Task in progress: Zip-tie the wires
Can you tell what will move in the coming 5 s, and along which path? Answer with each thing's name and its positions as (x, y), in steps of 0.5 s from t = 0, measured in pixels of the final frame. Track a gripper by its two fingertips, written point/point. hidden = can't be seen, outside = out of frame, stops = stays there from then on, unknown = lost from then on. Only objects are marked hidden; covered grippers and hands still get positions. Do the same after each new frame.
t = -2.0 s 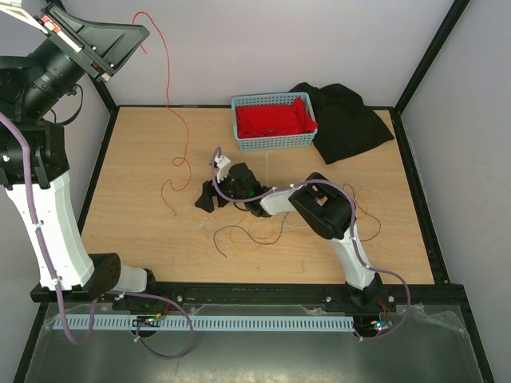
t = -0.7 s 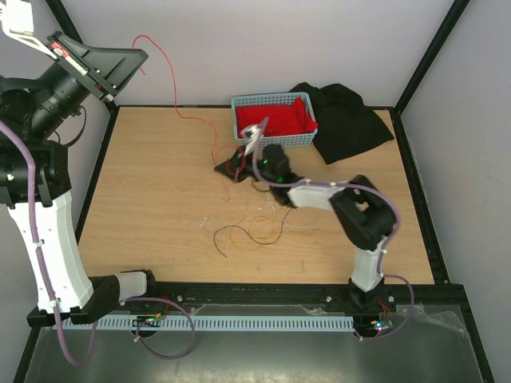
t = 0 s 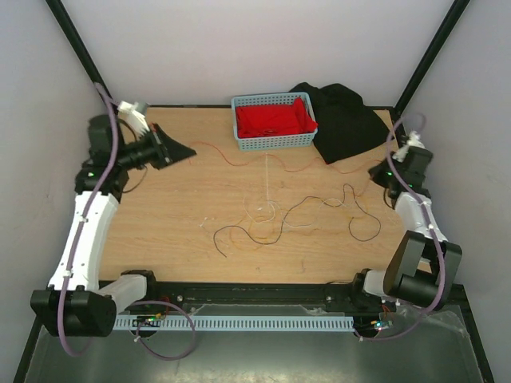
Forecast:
red wire: (289, 169) (301, 197) (311, 213) (315, 207) stops
robot's left gripper: (195, 152)/(195, 152) (221, 210)/(222, 210) (226, 227)/(226, 227) (216, 228)/(225, 226) (231, 189)/(247, 205) (264, 182)/(272, 201) (268, 204)/(277, 220) (267, 214)/(276, 232) (270, 216)/(278, 235) (264, 198)/(274, 218) (265, 209)/(273, 232)
robot's right gripper: (370, 170)/(370, 170) (397, 187)/(397, 187) (392, 194)/(394, 196) (385, 186)/(400, 201) (367, 159)/(385, 172) (359, 155)/(377, 165) stops

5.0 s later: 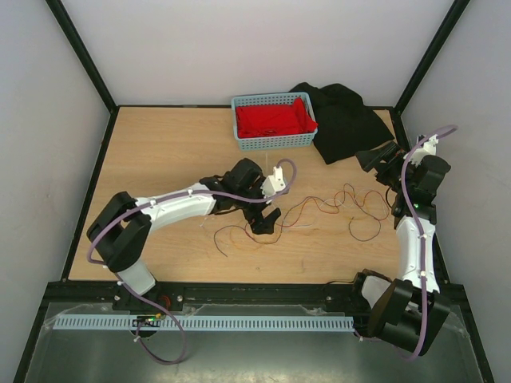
red wire: (315, 207) (315, 207) (315, 207) (315, 207) (315, 207) (312, 210) (302, 211) (291, 213) (283, 214) stops
black wire: (307, 213) (307, 213) (307, 213) (307, 213) (307, 213) (302, 213) (291, 214) (279, 214) (270, 214) stops
white wire: (289, 212) (289, 212) (289, 212) (289, 212) (289, 213) (286, 214) (275, 214) (264, 214) (255, 214) (252, 212) (251, 212)
yellow wire: (313, 215) (313, 215) (313, 215) (313, 215) (312, 216) (308, 217) (298, 218) (288, 219) (280, 219) stops
robot's left gripper: (265, 209)/(273, 232) (265, 214)/(275, 235) (267, 217)/(277, 237) (268, 219)/(278, 240) (271, 224)/(281, 246) (269, 228)/(274, 238) (267, 232)/(268, 233) (238, 241)/(238, 241) (227, 231)/(228, 231) (219, 220)/(222, 221) (203, 207)/(218, 216)
robot's right gripper: (358, 153)/(374, 163) (358, 153)/(374, 163) (358, 153)/(374, 163) (357, 154)/(374, 163) (357, 154)/(374, 164) (357, 154)/(374, 164) (357, 154)/(374, 164) (331, 156)/(348, 163) (295, 172)/(315, 175) (278, 169)/(300, 170) (271, 167)/(293, 167)

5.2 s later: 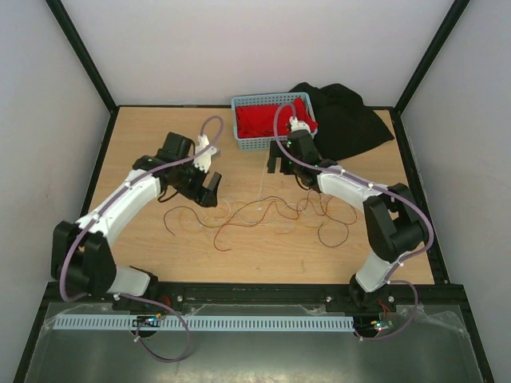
white zip tie: (262, 180) (262, 180) (262, 180) (261, 181) (259, 185) (255, 191) (255, 191) (255, 192) (255, 192) (256, 192) (259, 192)
robot's left gripper: (199, 192)/(217, 204) (189, 162)/(212, 178) (180, 161)/(204, 179) (178, 164)/(201, 181) (185, 167)/(206, 181) (188, 165)/(208, 172) stops
robot's right gripper: (268, 164)/(292, 164) (256, 160)/(278, 158) (255, 162)/(274, 160) (264, 165)/(268, 165) (263, 174)/(263, 174) (248, 161)/(248, 161) (249, 160)/(261, 158) (257, 166)/(268, 164) (257, 162)/(266, 161) (259, 164)/(264, 163) (259, 164)/(259, 164)

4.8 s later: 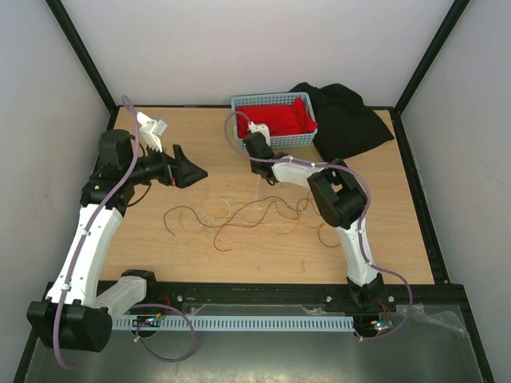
white zip tie: (257, 192) (252, 188) (254, 164) (261, 143) (269, 173) (257, 181) (241, 172) (235, 171) (238, 174) (241, 174) (246, 177)
robot's left gripper: (188, 166)/(206, 172) (185, 165)/(204, 171) (181, 148)/(198, 154) (218, 147)/(232, 163) (259, 152)/(270, 170) (277, 161)/(279, 163) (264, 155)/(264, 155) (255, 154)/(256, 155) (259, 160)/(259, 160) (263, 158)/(263, 159) (264, 156)/(269, 163)
robot's right gripper: (259, 165)/(261, 164) (251, 158)/(251, 157) (240, 111)/(240, 111) (263, 93)/(264, 92) (272, 129)/(272, 129) (273, 136)/(274, 136) (281, 138)/(299, 135) (268, 151)/(284, 140) (249, 154)/(255, 146) (250, 151)/(251, 148) (251, 148)/(251, 148)

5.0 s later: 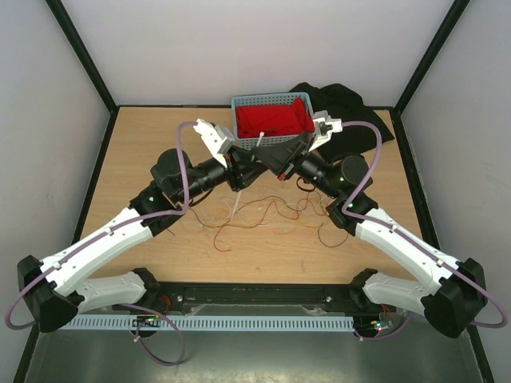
white zip tie: (247, 177) (255, 187) (254, 195) (252, 194) (250, 191) (249, 190) (248, 189) (248, 189) (248, 188) (233, 154) (239, 143)
robot's left gripper: (263, 156)/(270, 165) (230, 159)/(240, 176) (247, 159)/(251, 168) (257, 164)/(257, 165) (252, 157)/(253, 158) (252, 156)/(252, 157) (249, 154)/(251, 159) (249, 160)/(251, 163) (253, 161)/(253, 162) (235, 127)/(236, 127) (241, 118)/(241, 118)
robot's right gripper: (252, 148)/(252, 148) (253, 162)/(253, 162) (249, 174)/(249, 174) (248, 176)/(248, 176) (248, 183)/(249, 181) (244, 188)/(245, 183) (243, 187)/(243, 187) (243, 187)/(243, 187) (242, 186)/(242, 186) (252, 194)/(259, 181) (276, 211)/(289, 196)

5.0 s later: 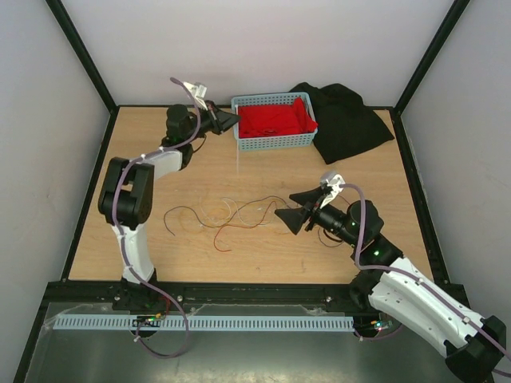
white zip tie: (238, 140) (245, 167) (242, 183) (243, 186) (243, 190) (241, 193) (240, 196) (240, 201) (242, 205) stops
robot's left gripper: (240, 116)/(241, 117) (246, 145)/(246, 145) (245, 164)/(245, 164) (248, 168)/(248, 168) (246, 174)/(246, 174) (243, 176)/(243, 176) (243, 178)/(243, 178) (243, 182)/(243, 182) (245, 189)/(246, 189) stops
robot's right gripper: (275, 211)/(288, 196) (277, 215)/(290, 201) (267, 233)/(278, 219) (260, 259)/(271, 246) (246, 249)/(258, 237) (226, 224)/(238, 212) (232, 225)/(245, 210) (255, 228)/(268, 206) (258, 220)/(266, 194) (251, 239)/(253, 213) (250, 241)/(249, 216)

